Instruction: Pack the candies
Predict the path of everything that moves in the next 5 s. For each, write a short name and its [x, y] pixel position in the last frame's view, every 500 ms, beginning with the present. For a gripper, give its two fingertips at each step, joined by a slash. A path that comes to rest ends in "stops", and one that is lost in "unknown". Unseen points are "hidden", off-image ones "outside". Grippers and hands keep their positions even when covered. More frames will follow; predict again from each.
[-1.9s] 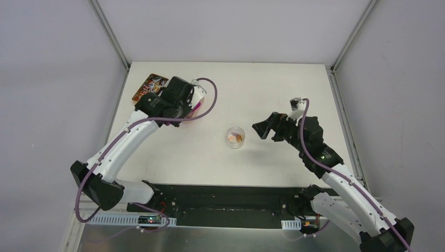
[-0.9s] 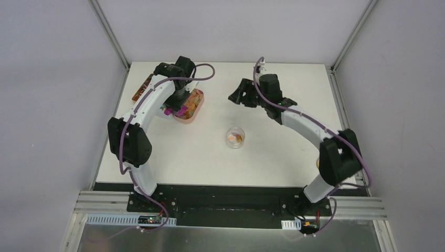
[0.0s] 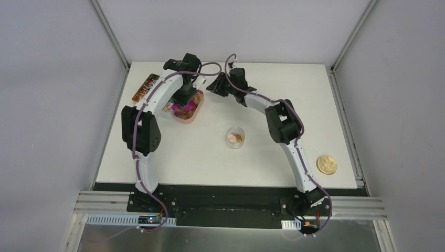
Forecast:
pink gummy candy: hidden hidden hidden hidden hidden hidden hidden hidden [216, 75] [235, 65] [236, 65]

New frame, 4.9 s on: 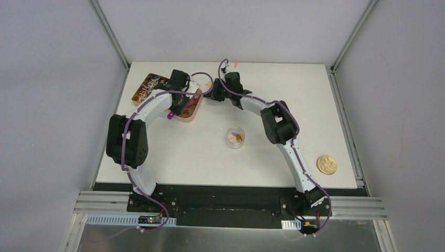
magenta scoop: [183, 107] [181, 102] [190, 83] [198, 95] [206, 112] [212, 125] [213, 135] [215, 140] [217, 139] stops
robot's left gripper: [174, 109]/[178, 112] [173, 105]/[176, 108] [174, 95]/[178, 98] [186, 102]/[189, 105] [194, 116]/[196, 120] [196, 127]/[198, 131] [198, 135]/[200, 140] [201, 138]/[202, 143] [202, 138]/[204, 142] [204, 138]/[205, 143] [207, 135]/[208, 139]
robot's right gripper: [204, 95]/[206, 96] [209, 86]/[212, 86] [228, 82]/[232, 83] [246, 96]/[251, 96] [263, 103]/[280, 104] [264, 110]/[283, 111] [262, 116]/[279, 117] [261, 122]/[263, 122] [241, 130]/[241, 130] [228, 127]/[228, 127] [226, 128]/[226, 128]

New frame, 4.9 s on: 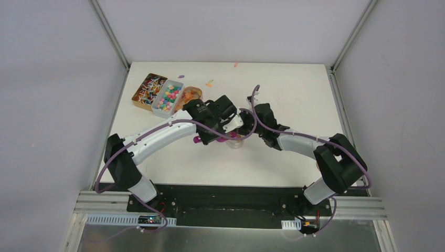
magenta scoop: [219, 137] [220, 136] [220, 135] [220, 135] [220, 134] [219, 133] [217, 131] [214, 121] [193, 115] [178, 111] [177, 111]
robot's left gripper: [206, 136]/[208, 140] [209, 133]/[210, 138] [210, 133]/[212, 137] [211, 133]/[212, 137] [211, 131]/[213, 135] [209, 132]/[211, 137] [208, 131]/[210, 136] [204, 121]/[206, 126] [178, 106]/[182, 109] [170, 113]/[174, 116] [171, 109]/[174, 112]
robot's right gripper: [226, 128]/[226, 128] [226, 128]/[226, 128] [225, 132]/[225, 132] [228, 132]/[228, 133] [234, 126]/[234, 126] [242, 120]/[242, 120] [243, 118]/[243, 118] [245, 118]/[249, 118] [246, 119]/[255, 120] [247, 123]/[257, 122] [249, 124]/[258, 123]

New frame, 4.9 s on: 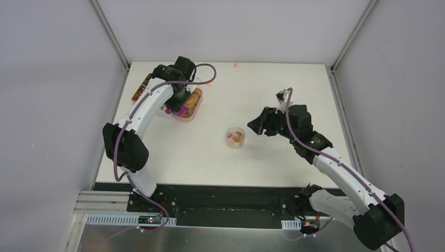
magenta scoop: [177, 111] [178, 112] [180, 111] [181, 110] [182, 110] [183, 111] [183, 111] [183, 111] [181, 110] [183, 102] [198, 102]
robot's left gripper: [171, 109]/[175, 112] [171, 111]/[174, 114] [173, 111]/[176, 114] [173, 110]/[176, 113] [175, 110]/[178, 113] [175, 113]/[178, 115] [174, 113]/[177, 115] [172, 114]/[176, 117] [170, 113]/[173, 116] [169, 106]/[173, 109] [180, 107]/[183, 111]

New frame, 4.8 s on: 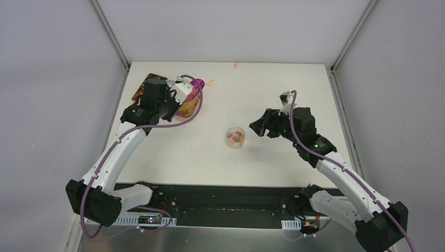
magenta scoop: [190, 94] [215, 117] [213, 129] [215, 131] [216, 133] [216, 134] [216, 133] [216, 130] [212, 123] [188, 107] [163, 101]
robot's left gripper: [172, 106]/[175, 109] [194, 121]/[197, 125] [199, 132]/[201, 136] [202, 135]/[204, 139] [206, 133]/[208, 137] [209, 132]/[211, 135] [211, 129]/[213, 133] [210, 126]/[213, 130] [205, 120]/[207, 124] [181, 105]/[184, 109] [156, 98]/[161, 101]
robot's right gripper: [250, 124]/[262, 123] [252, 120]/[252, 120] [233, 122]/[233, 122] [227, 128]/[227, 128] [226, 132]/[226, 132] [225, 135]/[225, 135] [227, 135]/[227, 135] [229, 132]/[229, 132] [233, 127]/[247, 124] [245, 129]/[263, 126] [246, 135]/[263, 130]

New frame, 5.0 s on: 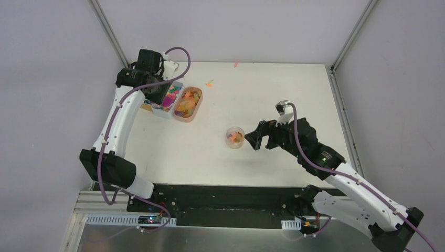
robot's left gripper: [156, 98]/[161, 101] [153, 97]/[157, 99] [154, 100]/[158, 102] [156, 102]/[160, 104] [156, 106]/[160, 108] [156, 108]/[160, 110] [156, 110]/[159, 112] [155, 112]/[159, 114] [155, 113]/[159, 115] [153, 111]/[157, 113] [154, 104]/[158, 106]
robot's right gripper: [246, 135]/[263, 130] [246, 135]/[263, 129] [244, 134]/[262, 128] [242, 130]/[260, 124] [243, 129]/[262, 123] stops

